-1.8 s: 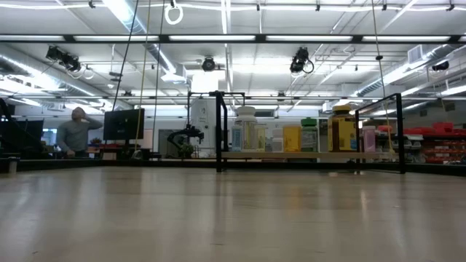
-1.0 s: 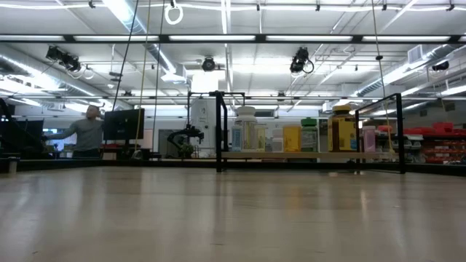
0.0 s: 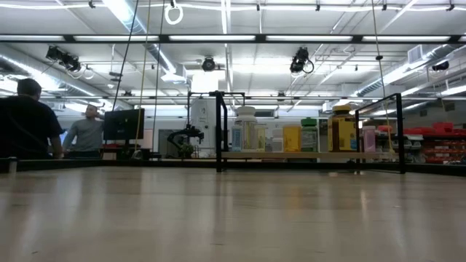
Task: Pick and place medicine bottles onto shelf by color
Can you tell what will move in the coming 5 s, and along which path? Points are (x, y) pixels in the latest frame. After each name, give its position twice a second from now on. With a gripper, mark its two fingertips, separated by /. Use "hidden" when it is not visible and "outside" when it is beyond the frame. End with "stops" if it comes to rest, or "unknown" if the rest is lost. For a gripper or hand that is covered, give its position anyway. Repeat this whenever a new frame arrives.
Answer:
pale yellow pill bottle with white cap: hidden hidden hidden (59, 145) (163, 136) (207, 121) (245, 123) (253, 139) (257, 146) (258, 158) (257, 168)
robot's left gripper: outside outside outside (85, 134)/(77, 123) (177, 125)/(181, 116) (209, 115)/(216, 106) (235, 120)/(242, 113) (259, 132)/(266, 128) (256, 136)/(264, 132) (267, 135)/(278, 131) (258, 140)/(268, 136)

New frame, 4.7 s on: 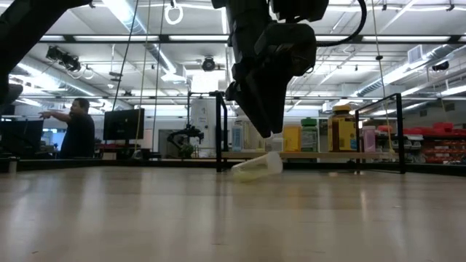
pale yellow pill bottle with white cap: (257, 167) (256, 169) (255, 171) (255, 173) (255, 173) (255, 173) (255, 173) (251, 174) (251, 174) (252, 174) (268, 157)
robot's left gripper: (265, 139)/(275, 135) (234, 141)/(242, 139) (222, 53)/(222, 40) outside outside outside outside outside stops
robot's right gripper: outside outside outside outside/(348, 32) (277, 104)/(299, 117) (259, 134)/(281, 145) (267, 147)/(286, 156) (258, 177)/(277, 182) (249, 174)/(269, 180) (253, 180)/(264, 185) (273, 159)/(278, 166)

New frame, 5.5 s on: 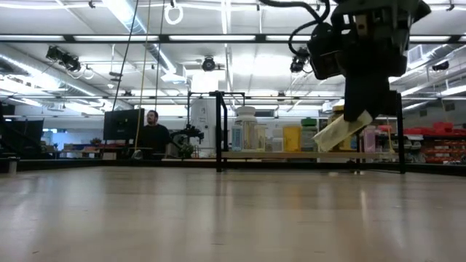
pale yellow pill bottle with white cap: (343, 130) (384, 131) (412, 134) (421, 141) (429, 147) (442, 152) (453, 155) (449, 156) (444, 158) stops
robot's right gripper: (349, 124)/(353, 135) (363, 120)/(373, 129) (427, 124)/(441, 127) (440, 143)/(454, 144) (426, 149)/(438, 150) (436, 144)/(448, 145) (454, 149)/outside (452, 150)/outside (446, 152)/(460, 153) (443, 152)/(462, 153) (427, 136)/(446, 138)

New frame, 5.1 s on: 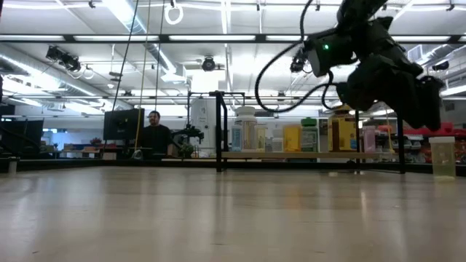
pale yellow pill bottle with white cap: (443, 159) (443, 159) (443, 159) (443, 159) (443, 159) (443, 159) (443, 159) (443, 159) (443, 159) (438, 157) (413, 148)
robot's right gripper: (422, 129)/(440, 132) (437, 85)/(452, 88) (441, 89)/(435, 97) (442, 113)/(437, 117) (444, 127)/(453, 131) (444, 137)/(457, 139) (445, 141)/(461, 144) (440, 142)/(454, 144) (445, 149)/(459, 151) (443, 153)/(457, 154) (438, 154)/(449, 154)

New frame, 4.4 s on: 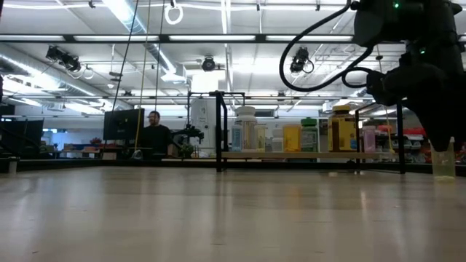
pale yellow pill bottle with white cap: (443, 159) (418, 150) (393, 142) (369, 134) (348, 132) (335, 132) (332, 135) (330, 138) stops
robot's right gripper: (444, 153)/(458, 154) (441, 154)/(452, 154) (426, 151)/(437, 152) (362, 128)/(372, 130) (323, 123)/(330, 124) (330, 126)/(336, 126) (329, 131)/(336, 131) (327, 132)/(334, 132) (326, 132)/(334, 132) (326, 132)/(333, 132) (332, 123)/(343, 123)

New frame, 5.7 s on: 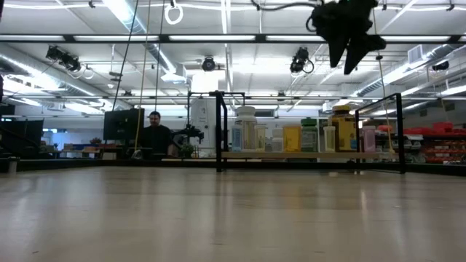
robot's right gripper: (333, 70)/(345, 76) (361, 61)/(369, 67) (389, 65)/(389, 66) (383, 81)/(382, 81) (368, 62)/(367, 63) (374, 72)/(374, 72) (365, 71)/(364, 71) (367, 59)/(366, 60) stops

